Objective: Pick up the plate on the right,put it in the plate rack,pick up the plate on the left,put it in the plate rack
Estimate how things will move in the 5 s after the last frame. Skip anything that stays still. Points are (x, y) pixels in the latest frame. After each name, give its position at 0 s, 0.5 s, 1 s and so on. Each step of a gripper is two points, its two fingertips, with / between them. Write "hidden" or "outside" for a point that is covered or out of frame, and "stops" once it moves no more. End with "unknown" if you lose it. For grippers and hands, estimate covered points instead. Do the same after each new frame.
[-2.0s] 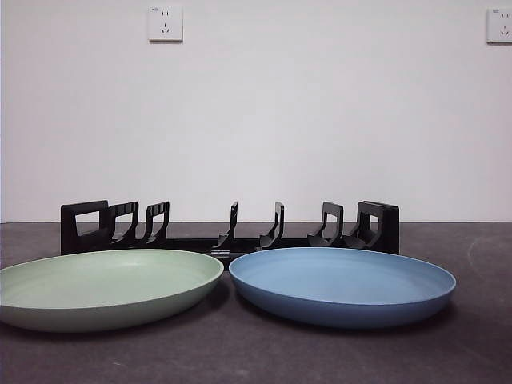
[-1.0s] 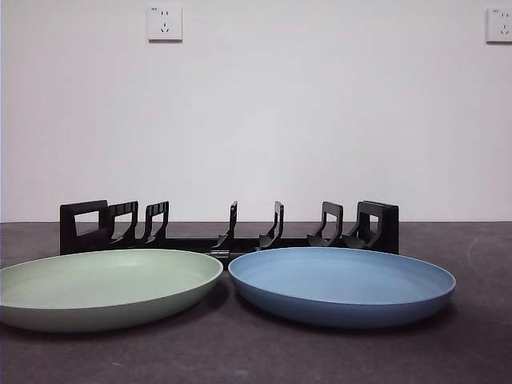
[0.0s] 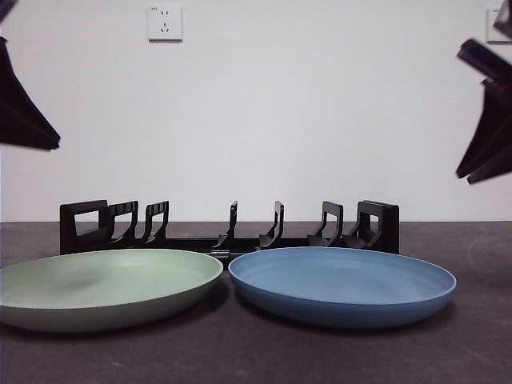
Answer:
blue plate: (342, 287) (342, 287) (345, 286) (361, 228) (361, 195) (355, 184) (363, 154) (204, 70) (143, 124) (141, 170) (144, 179)
left gripper: (58, 142)/(55, 147) (96, 112)/(70, 133) (118, 120)/(93, 139) (222, 93)/(210, 105) (270, 187)/(263, 208) (296, 215)/(288, 227) (368, 149)/(357, 164) (218, 8)/(215, 13) (150, 77)/(147, 81) (145, 107)/(137, 115) (136, 74)/(118, 90)
right gripper: (458, 175)/(470, 182) (416, 241)/(449, 258) (422, 282)/(434, 285) (444, 220)/(455, 224) (439, 187)/(449, 193) (447, 161)/(459, 170) (450, 89)/(471, 98) (464, 64)/(498, 78) (464, 64)/(498, 79) (442, 68)/(474, 85) (390, 75)/(417, 100)

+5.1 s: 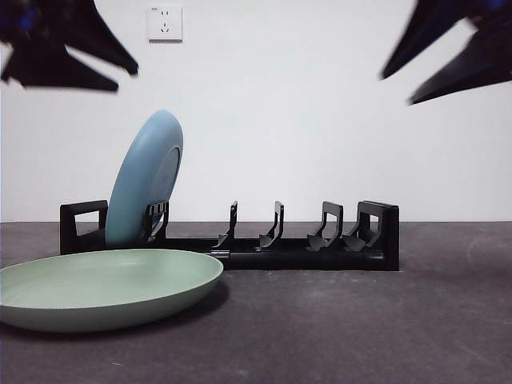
green plate: (103, 290) (103, 290) (99, 289) (130, 261) (221, 200) (276, 182) (288, 174) (321, 129) (287, 72) (274, 100) (268, 154)
left gripper: (135, 70)/(116, 87) (91, 5)/(69, 11) (80, 13)/(56, 14) (93, 22)/(75, 26) (170, 75)/(160, 95) (259, 173)/(248, 202) (292, 190)/(282, 200) (357, 115)/(349, 125) (316, 24)/(311, 26) (291, 42)/(288, 46) (289, 100)/(286, 105)
right gripper: (383, 76)/(410, 102) (234, 208)/(264, 234) (206, 271)/(218, 278) (240, 253)/(249, 255) (324, 186)/(334, 188) (367, 164)/(377, 167) (379, 142)/(393, 145) (423, 63)/(454, 74) (454, 24)/(490, 35) (460, 19)/(496, 28) (461, 19)/(497, 28)

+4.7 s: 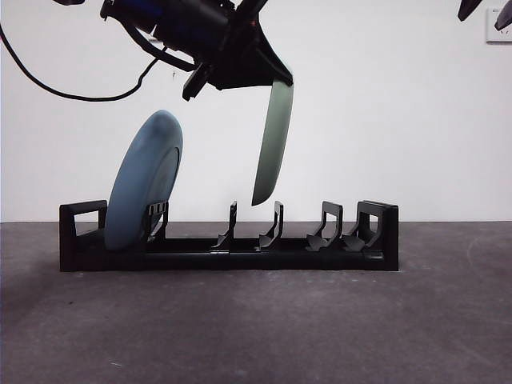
green plate: (274, 135) (264, 171) (268, 188) (273, 190) stops
left gripper: (292, 80)/(289, 84) (287, 119)/(284, 123) (294, 133)/(274, 149) (227, 47)/(194, 61) outside outside outside outside outside outside outside
right gripper: (461, 19)/(497, 28) (461, 19)/(497, 28) (461, 20)/(497, 29) (476, 31)/(496, 36) outside outside outside outside outside outside outside

